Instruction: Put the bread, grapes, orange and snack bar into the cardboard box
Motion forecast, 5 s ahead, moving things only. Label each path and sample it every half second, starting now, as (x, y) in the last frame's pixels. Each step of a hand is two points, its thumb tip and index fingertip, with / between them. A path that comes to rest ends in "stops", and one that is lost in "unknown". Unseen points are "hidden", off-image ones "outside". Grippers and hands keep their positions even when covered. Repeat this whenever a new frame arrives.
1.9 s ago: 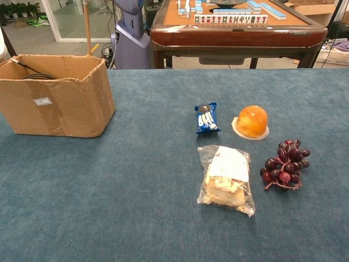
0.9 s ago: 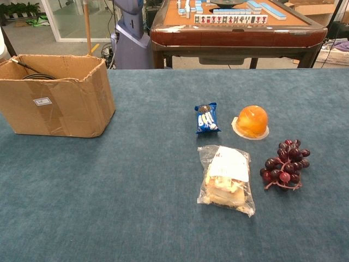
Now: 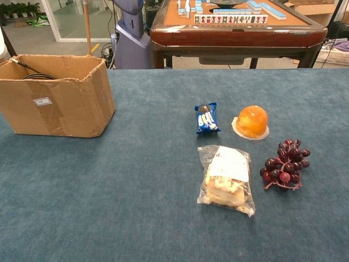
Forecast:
brown cardboard box: (55, 96) (56, 95) (88, 97) (123, 99) (159, 101) (180, 102) (185, 103) stops
orange jelly cup: (251, 123) (251, 123) (251, 123) (251, 123) (252, 123) (256, 122) (260, 122) stops
blue snack packet: (207, 118) (207, 118) (207, 118) (207, 118) (222, 120) (235, 121) (239, 121) stops
left robot hand: outside (4, 111)/(3, 64) (36, 117)/(39, 68) (65, 124)/(71, 73) (93, 140)/(104, 85) (107, 149)/(123, 93) (82, 147)/(100, 90) (40, 142)/(59, 81) outside outside outside
right robot hand: outside outside outside outside outside outside outside outside outside (313, 159)/(263, 122) (276, 175)/(215, 143)

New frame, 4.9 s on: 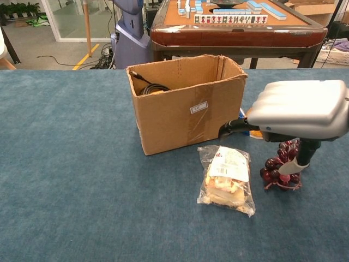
bread in clear plastic bag: (226, 180) (226, 180) (226, 180) (227, 182) (204, 142) (186, 95) (191, 30) (186, 63) (181, 86) stops
right robot hand: (279, 171)/(221, 139) (261, 188)/(194, 158) (249, 194)/(189, 166) (245, 192)/(207, 175) (228, 155)/(181, 127) (215, 110)/(161, 74) (214, 49)/(172, 12) (204, 50)/(196, 14) (224, 42)/(233, 10) (283, 60)/(275, 28) (340, 105)/(306, 69)

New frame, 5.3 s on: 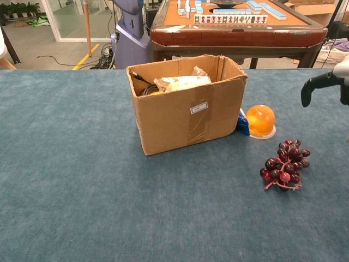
bunch of dark red grapes: (285, 165) (285, 165) (285, 165) (284, 165) (282, 168) (284, 173) (281, 152) (255, 86) (224, 38) (208, 50) (201, 82)
right robot hand: (346, 140)/(305, 106) (332, 164)/(294, 135) (310, 172)/(278, 145) (297, 174)/(269, 150) (293, 178)/(272, 158) (295, 177)/(278, 159) (292, 152)/(274, 136) (271, 89)/(254, 68) (240, 43)/(229, 18) (226, 46)/(224, 19) (232, 56)/(245, 24)

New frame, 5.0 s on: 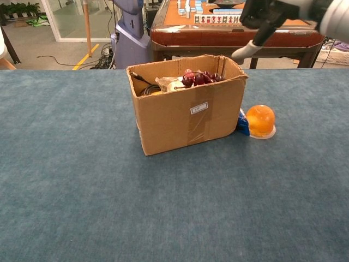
orange jelly cup: (260, 122) (260, 122) (260, 122) (260, 122) (260, 122) (268, 131) (275, 139) (274, 140) (275, 141) (278, 139) (283, 115)
right robot hand: (232, 56)/(245, 24) (313, 80)/(288, 42) (310, 111)/(286, 81) (278, 124)/(257, 97) (272, 130)/(250, 105) (287, 136)/(264, 112) (292, 141)/(273, 121) (291, 145)/(268, 124) (290, 150)/(264, 129) (292, 148)/(268, 126) (297, 126)/(273, 100)

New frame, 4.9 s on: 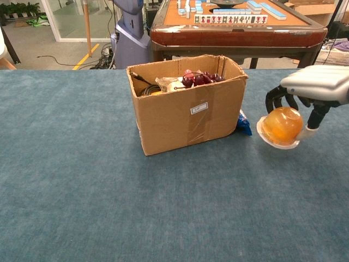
bread in clear plastic bag: (182, 88) (182, 88) (182, 88) (181, 94) (181, 95) stops
orange jelly cup: (281, 128) (290, 61) (235, 37) (185, 74) stops
blue snack packet: (240, 121) (240, 121) (240, 121) (240, 121) (240, 121) (240, 121) (240, 121) (240, 121) (240, 118) (254, 114) (265, 120)
right robot hand: (296, 138)/(271, 114) (305, 77)/(280, 44) (247, 53)/(230, 16) (209, 65)/(180, 5) (249, 53)/(231, 20) (282, 66)/(256, 54) (279, 92)/(255, 90) (257, 107)/(236, 104) (255, 113)/(231, 110) (281, 110)/(260, 110) (287, 92)/(283, 106)

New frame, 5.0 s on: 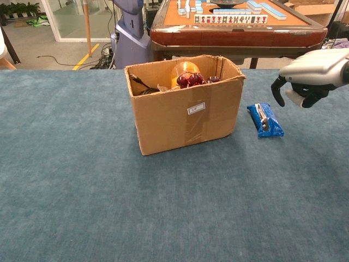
blue snack packet: (265, 120) (264, 120) (264, 120) (265, 120) (268, 121) (279, 120) (281, 88) (260, 54) (209, 56) (209, 70) (209, 70)
right robot hand: (287, 92)/(283, 106) (294, 115)/(262, 93) (296, 119)/(262, 103) (284, 124)/(251, 109) (282, 128)/(251, 114) (289, 126)/(267, 114) (293, 95)/(270, 80) (272, 64)/(250, 44) (221, 65)/(202, 44) (231, 45)/(241, 9) outside

